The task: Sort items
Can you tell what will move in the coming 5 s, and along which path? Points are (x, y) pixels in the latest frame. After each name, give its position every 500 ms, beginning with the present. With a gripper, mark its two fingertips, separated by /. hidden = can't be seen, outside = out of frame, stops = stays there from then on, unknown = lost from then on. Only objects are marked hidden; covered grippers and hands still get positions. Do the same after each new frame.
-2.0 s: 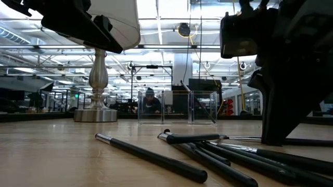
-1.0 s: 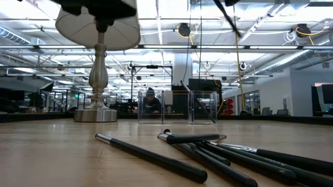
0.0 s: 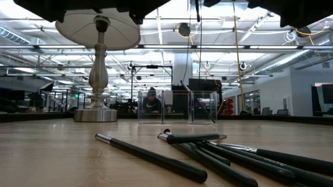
thin black makeup brush: (197, 5) (189, 8) (187, 9) (186, 9) (187, 9) (186, 14) (170, 7) (145, 27) (142, 52) (150, 69) (154, 80)
robot's left gripper: outside outside outside outside outside outside outside (143, 18)/(143, 17) (145, 46)/(145, 46) (152, 67)/(152, 67) (155, 75)/(156, 75)
robot's right gripper: outside outside outside outside outside outside outside outside outside outside/(190, 3) outside/(190, 3)

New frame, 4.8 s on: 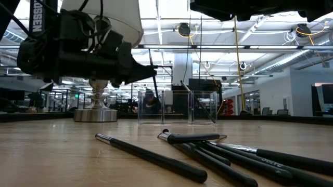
thin black makeup brush: (154, 77) (153, 84) (157, 88) (153, 93) (147, 98) stops
robot's left gripper: (156, 73)/(156, 73) (155, 82)/(155, 81) (161, 87)/(161, 87) (160, 83)/(163, 82) (132, 17)/(133, 13) (104, 54)/(104, 54) (98, 57)/(97, 57) (98, 62)/(96, 61) outside outside (58, 19)/(56, 18)
robot's right gripper: outside/(190, 3) outside/(190, 3) (191, 3)/(189, 9) (191, 3)/(189, 9) (191, 2)/(189, 9) (185, 9)/(185, 16) (186, 23)/(184, 30) (184, 24)/(184, 26) (185, 21)/(185, 22) (185, 7)/(185, 7) (186, 17)/(186, 17)

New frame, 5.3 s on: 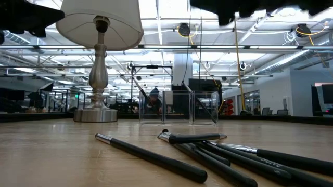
fine-tipped black makeup brush: (284, 158) (284, 158) (284, 158) (284, 158) (284, 158) (284, 158) (296, 151) (299, 147) (300, 144) (267, 105) (225, 55)
robot's left gripper: (63, 14)/(62, 13) (66, 12)/(65, 12) (66, 13)/(65, 12) (66, 17)/(65, 16) (66, 18)/(65, 17) (66, 19)/(65, 18) stops
robot's right gripper: outside outside (192, 63)/(192, 63) outside (276, 97)/(264, 114) (279, 160)/(266, 156) outside/(298, 173) outside outside (229, 23)/(229, 23) outside

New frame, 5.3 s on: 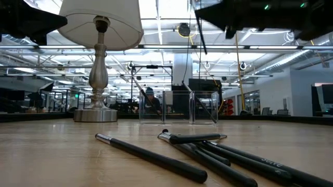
fine-tipped black makeup brush: (199, 26) (190, 52) (189, 66) (197, 73) (199, 75) (196, 80) (196, 88) (198, 96) (197, 99) stops
robot's right gripper: (196, 9)/(196, 9) (185, 39)/(185, 39) (185, 57)/(185, 57) (198, 63)/(198, 63) (193, 58)/(193, 58) (191, 68)/(191, 68) (192, 76)/(192, 76) (194, 85)/(194, 85) (188, 88)/(188, 88) (187, 87)/(189, 87) (197, 4)/(198, 6)

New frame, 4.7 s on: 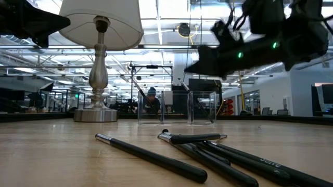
black makeup brush with white lettering: (271, 164) (271, 164) (271, 164) (271, 164) (271, 164) (271, 164) (271, 164) (271, 164) (271, 159) (272, 152) (273, 146)
thick-handled black makeup brush: (249, 162) (249, 162) (249, 162) (249, 162) (249, 162) (249, 162) (249, 162) (249, 162) (253, 161) (258, 160) (263, 159)
robot's left gripper: (69, 21)/(68, 20) (69, 22)/(68, 21) (64, 15)/(63, 14) (65, 16)/(63, 14) (65, 16)/(64, 15) (64, 27)/(62, 26) (36, 22)/(33, 20) (33, 21)/(30, 19) stops
robot's right gripper: (185, 70)/(187, 70) outside (244, 5)/(244, 5) (239, 52)/(239, 53) outside outside (179, 87)/(190, 94) (205, 102)/(236, 116) (193, 129)/(222, 141) (234, 164)/(250, 168) (239, 169)/(240, 170)

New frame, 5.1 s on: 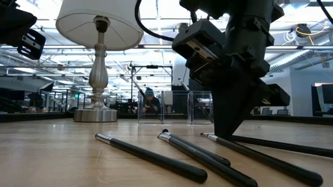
black makeup brush with white lettering: (273, 145) (221, 134) (212, 121) (193, 89) (164, 47) (142, 72) (122, 115) (116, 131) (116, 131) (116, 131) (119, 130)
thick-handled black makeup brush: (264, 158) (242, 160) (233, 160) (237, 159) (240, 159) stops
robot's left gripper: (33, 19)/(30, 17) (33, 19)/(30, 17) (33, 23)/(30, 21) (36, 23)/(33, 22) (50, 0)/outside outside (104, 6)/(100, 2) outside outside outside outside
robot's right gripper: (238, 169)/(238, 169) (214, 154)/(214, 154) (198, 132)/(198, 132) (177, 72)/(177, 72) (150, 24)/(150, 24) outside outside (151, 37)/(151, 39) (120, 111)/(128, 112) (125, 148)/(131, 143) (128, 141)/(128, 141)

